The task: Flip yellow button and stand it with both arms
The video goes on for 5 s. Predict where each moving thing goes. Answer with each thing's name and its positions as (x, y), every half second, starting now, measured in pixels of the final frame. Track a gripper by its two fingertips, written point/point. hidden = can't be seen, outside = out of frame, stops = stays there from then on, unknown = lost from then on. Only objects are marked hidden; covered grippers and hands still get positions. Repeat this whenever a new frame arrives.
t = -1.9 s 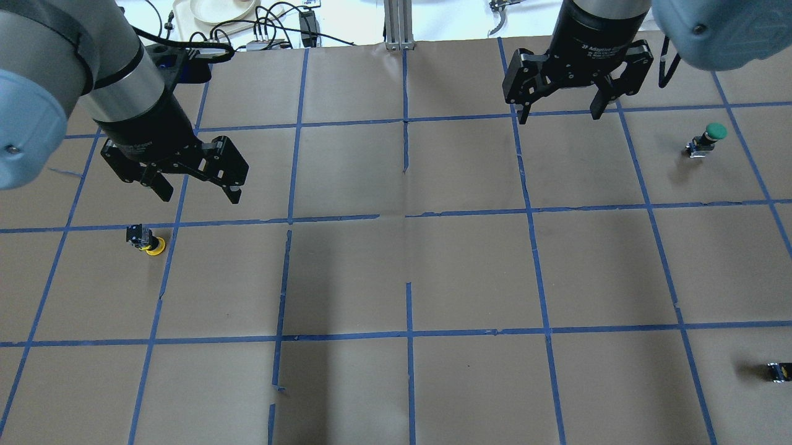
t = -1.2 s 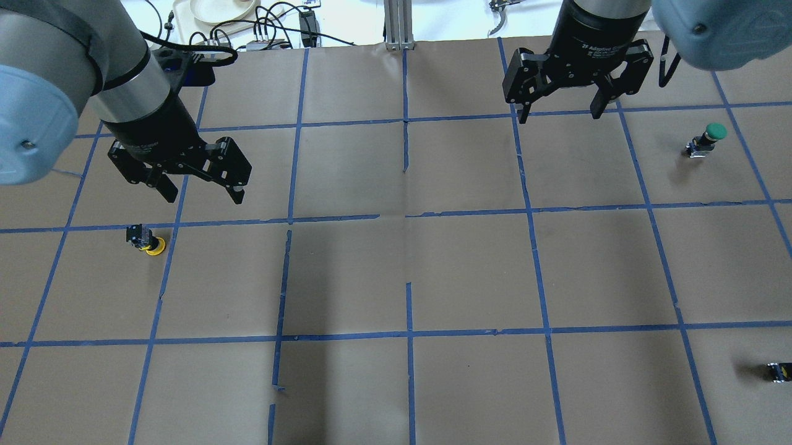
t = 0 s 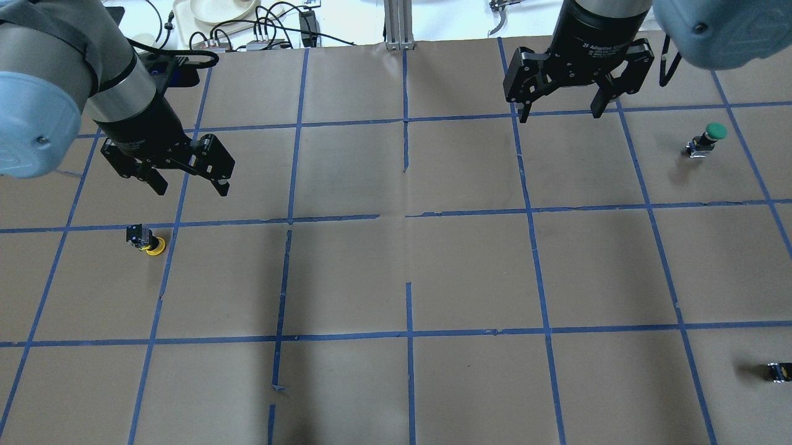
yellow push button: (146, 240) (146, 240) (146, 240) (146, 240) (146, 240) (142, 242) (138, 231) (166, 188) (267, 131) (335, 96) (383, 70)
robot's left gripper: (167, 191)/(223, 192) (136, 196)/(188, 191) (99, 206)/(146, 199) (108, 227)/(152, 219) (114, 235)/(155, 228) (118, 242)/(143, 239) (118, 236)/(135, 234) (139, 191)/(155, 183) (243, 137)/(253, 119) (332, 92)/(335, 68) (372, 84)/(369, 59)
robot's right gripper: (524, 117)/(592, 114) (525, 117)/(592, 114) (524, 118)/(592, 114) (525, 118)/(592, 114) (525, 117)/(592, 114) (525, 118)/(592, 114) (524, 118)/(592, 114) (524, 118)/(592, 114) (532, 114)/(600, 112) (569, 116)/(635, 129) (580, 105)/(639, 133)

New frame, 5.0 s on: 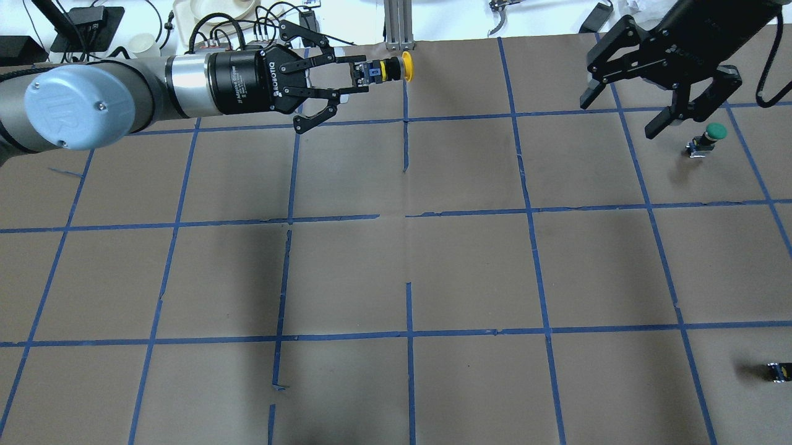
yellow push button: (382, 70) (408, 64) (428, 63) (443, 66) (449, 70) (446, 67) (457, 74) (469, 82) (496, 97) (572, 132) (641, 160)
robot's left gripper: (371, 84)/(368, 59) (403, 72)/(396, 47) (416, 83)/(410, 58) (433, 85)/(426, 60) (435, 89)/(428, 64) (430, 84)/(423, 58) (429, 78)/(421, 49) (422, 91)/(404, 21) (350, 120)/(354, 55) (266, 142)/(292, 98) (193, 164)/(245, 142)
robot's right gripper: (582, 105)/(642, 134) (517, 81)/(561, 129) (480, 41)/(510, 103) (435, 32)/(463, 97) (434, 41)/(458, 96) (442, 54)/(454, 83) (443, 53)/(455, 82) (444, 55)/(457, 83) (491, 83)/(509, 106) (569, 120)/(593, 134) (633, 151)/(659, 153)

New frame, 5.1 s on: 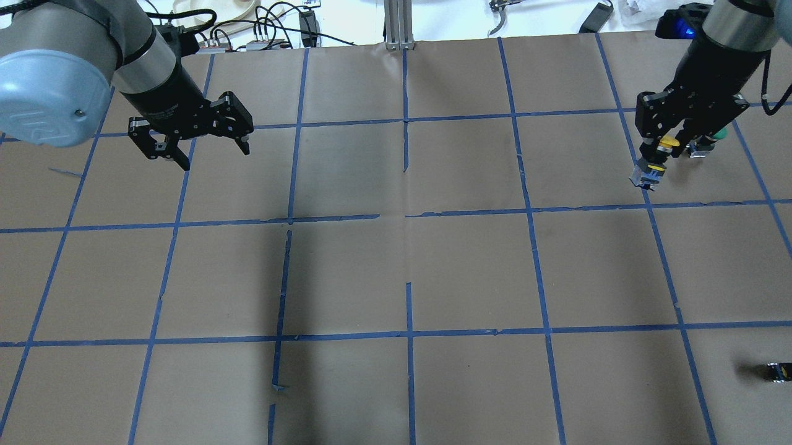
yellow push button: (655, 163) (697, 177) (732, 204) (737, 223) (742, 242) (745, 250) stops
robot's left gripper: (190, 166)/(244, 151) (179, 158)/(236, 158) (173, 134)/(233, 134) (190, 136)/(248, 134) (185, 142)/(243, 140) (184, 142)/(243, 140) (187, 142)/(246, 139) (189, 140)/(247, 137) (188, 141)/(246, 138) (183, 140)/(242, 138) (178, 152)/(238, 150)
robot's right gripper: (645, 154)/(671, 154) (689, 166)/(712, 162) (730, 197)/(751, 190) (742, 229)/(762, 222) (749, 241)/(770, 234) (742, 245)/(772, 236) (736, 233)/(785, 217) (719, 183)/(771, 172) (652, 141)/(715, 139) (569, 137)/(640, 138) (546, 143)/(620, 146)

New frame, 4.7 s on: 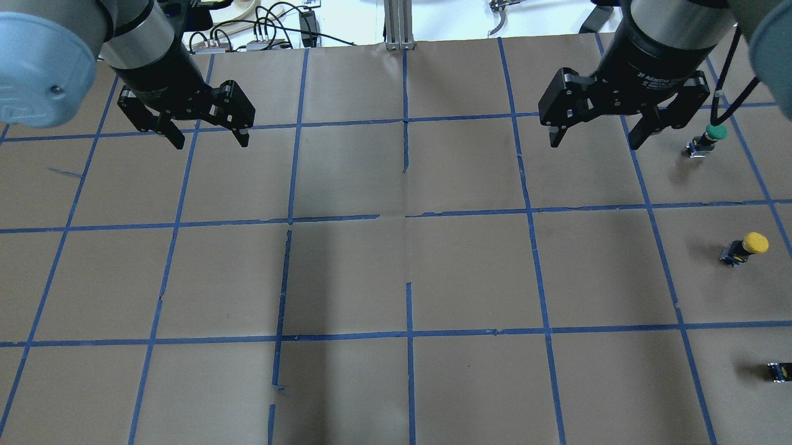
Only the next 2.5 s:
robot's left gripper: (184, 144)/(243, 142) (171, 162)/(233, 160) (164, 168)/(227, 166) (159, 170)/(222, 169) stops
robot's right gripper: (557, 141)/(629, 143) (538, 144)/(612, 148) stops

